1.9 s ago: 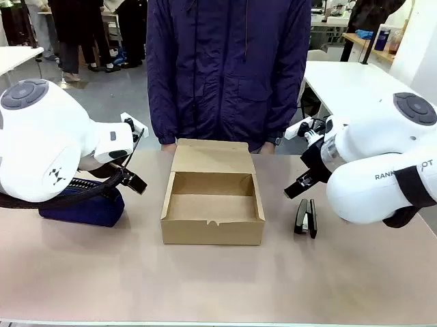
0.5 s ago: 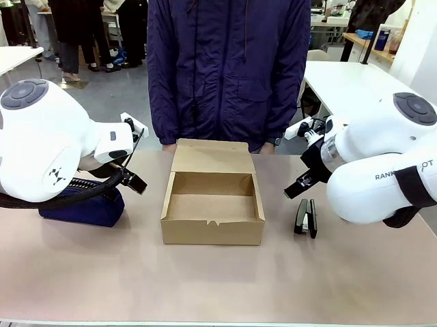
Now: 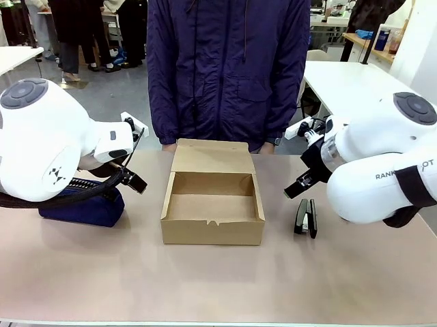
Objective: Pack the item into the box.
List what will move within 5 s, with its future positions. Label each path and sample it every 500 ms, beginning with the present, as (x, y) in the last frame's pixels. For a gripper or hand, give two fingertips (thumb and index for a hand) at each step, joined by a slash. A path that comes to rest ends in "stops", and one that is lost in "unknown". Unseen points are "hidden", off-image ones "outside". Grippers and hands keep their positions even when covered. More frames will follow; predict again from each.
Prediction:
hand on the left: (178, 156)/(171, 166) (178, 156)/(171, 166) (177, 156)/(170, 166) (176, 156)/(169, 166) (192, 135)/(188, 144) (142, 140)/(115, 153) (128, 150)/(93, 164) stops
robot's left gripper: (142, 191)/(119, 176) (125, 159)/(107, 145) outside/(0, 169) outside outside/(23, 155) (11, 144)/(27, 157) (5, 143)/(25, 156) (8, 145)/(25, 157) (10, 153)/(11, 140) (10, 188)/(30, 158) (40, 199)/(66, 171)
robot's right gripper: (308, 178)/(286, 193) (334, 159)/(310, 169) (412, 163)/(401, 158) outside (433, 199)/outside (432, 203)/outside stops

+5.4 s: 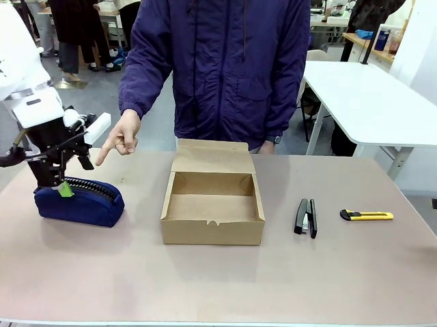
blue zippered pencil case: (79, 202) (79, 202) (79, 202) (79, 202) (79, 202) (84, 194) (91, 182) (99, 169) (148, 169) (212, 175) (214, 182)
hand on the left: (131, 151)/(97, 165) (133, 151)/(99, 165) (135, 151)/(101, 165) (135, 151)/(101, 165) (135, 152)/(103, 166) (145, 152)/(117, 166) (160, 152)/(141, 164) (175, 153)/(165, 163) (174, 152)/(167, 162) (164, 151)/(158, 161) (170, 153)/(163, 163)
robot's left gripper: (69, 196)/(91, 171) (74, 191)/(92, 169) (77, 197)/(92, 176) (77, 202)/(91, 183) (77, 201)/(85, 191) (79, 198)/(81, 195) (75, 199)/(76, 198) (82, 171)/(83, 169) (149, 162)/(150, 160) (211, 170)/(212, 168) (220, 174)/(220, 172)

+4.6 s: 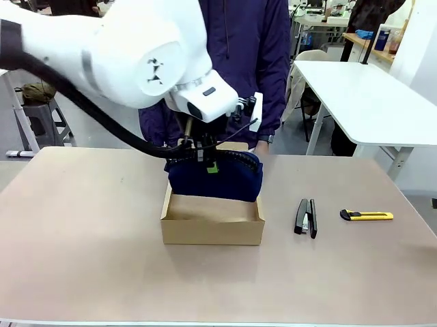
blue zippered pencil case: (215, 175) (214, 183) (211, 196) (213, 206) stops
hand on the left: (164, 151)/(157, 161) (172, 153)/(165, 163) (180, 155)/(173, 165) (185, 155)/(178, 165) (186, 155)/(180, 165) (184, 156)/(177, 165) stops
hand on the right: (251, 157)/(256, 168) (254, 156)/(259, 166) (260, 155)/(266, 166) (264, 157)/(270, 168) (265, 158)/(270, 168) (263, 158)/(269, 168) stops
robot's left gripper: (214, 170)/(215, 168) (219, 176)/(219, 174) (213, 190)/(213, 188) (215, 204)/(215, 202) (215, 210)/(216, 190) (218, 207)/(219, 187) (217, 203)/(219, 179) (166, 162)/(171, 149) (27, 110)/(48, 121) (16, 112)/(35, 134) (29, 143)/(47, 166)

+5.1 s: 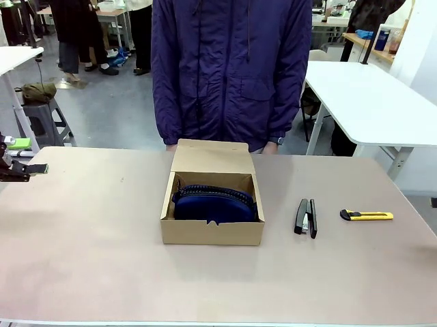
hand on the left: (181, 156)/(174, 166) (181, 155)/(174, 165) (188, 135)/(182, 144) outside (199, 168)/(183, 185) (200, 166)/(183, 183) (197, 164)/(182, 179) (183, 157)/(174, 168) (179, 154)/(172, 164) stops
hand on the right: (261, 157)/(266, 167) (261, 156)/(266, 166) (259, 142)/(262, 150) outside (222, 165)/(237, 187) (221, 165)/(235, 186) (225, 163)/(239, 183) (257, 157)/(264, 169) (268, 154)/(274, 164) stops
robot's left gripper: (30, 144)/(47, 167) (30, 144)/(47, 166) (30, 144)/(47, 166) (30, 144)/(47, 166) (30, 144)/(47, 166) (30, 144)/(47, 166) (74, 124)/(88, 146) (128, 126)/(132, 146) (148, 137)/(147, 156) (151, 136)/(150, 156) (166, 138)/(161, 158)
robot's right gripper: (432, 203)/outside (432, 203)/outside (432, 203)/outside (432, 203)/outside (432, 203)/outside (432, 203)/outside (393, 182)/(401, 159) (329, 166)/(327, 145) (312, 169)/(308, 150) (306, 166)/(302, 146) (272, 164)/(263, 147)

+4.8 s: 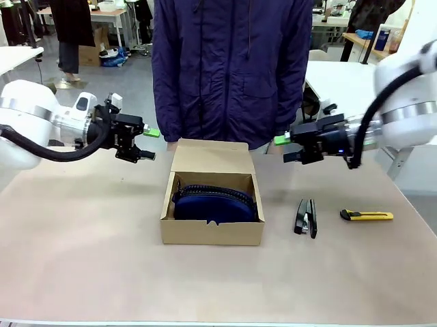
cardboard box with hinged lid: (212, 195) (212, 195) (212, 195) (212, 195) (212, 195) (212, 195) (213, 190) (213, 183) stops
robot's left gripper: (159, 136)/(156, 156) (178, 148)/(172, 168) (187, 152)/(182, 173) (189, 154)/(187, 171) (190, 153)/(188, 171) (191, 156)/(189, 170) (191, 156)/(189, 169) (186, 146)/(186, 157) (185, 153)/(186, 161) stops
robot's right gripper: (284, 159)/(277, 142) (260, 172)/(250, 154) (248, 176)/(240, 155) (241, 175)/(236, 158) (242, 173)/(237, 156) (240, 172)/(237, 158) (240, 171)/(237, 158) (249, 156)/(247, 145) (251, 150)/(249, 141) (248, 152)/(246, 144) (249, 152)/(247, 145)

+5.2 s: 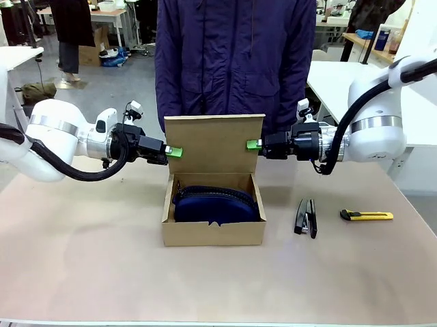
cardboard box with hinged lid: (214, 182) (214, 184) (214, 189) (214, 196) (214, 201) (214, 205) (214, 208) stops
hand on the left: (185, 155)/(178, 164) (186, 155)/(179, 164) (187, 155)/(180, 164) (188, 155)/(181, 164) (188, 155)/(181, 164) (187, 155)/(180, 164) (186, 155)/(179, 164) (185, 155)/(178, 164) (181, 155)/(174, 165) (176, 155)/(170, 165) (174, 155)/(167, 164)
hand on the right: (269, 155)/(274, 165) (270, 155)/(275, 165) (270, 155)/(275, 165) (270, 156)/(275, 166) (269, 156)/(274, 166) (268, 156)/(273, 166) (267, 156)/(272, 166) (265, 156)/(270, 166) (261, 155)/(266, 166) (256, 155)/(261, 165) (253, 154)/(258, 164)
robot's left gripper: (183, 154)/(184, 160) (179, 152)/(180, 152) (178, 150)/(179, 145) (178, 164)/(180, 155) (181, 179)/(183, 167) (181, 184)/(184, 171) (177, 191)/(182, 175) (173, 194)/(179, 173) (158, 193)/(165, 170) (135, 178)/(140, 155) (167, 175)/(170, 153)
robot's right gripper: (249, 152)/(247, 145) (250, 147)/(249, 143) (250, 146)/(250, 146) (250, 151)/(250, 154) (246, 162)/(246, 169) (245, 171)/(245, 179) (246, 175)/(247, 188) (248, 177)/(252, 193) (261, 178)/(265, 194) (279, 159)/(282, 173) (256, 157)/(256, 169)

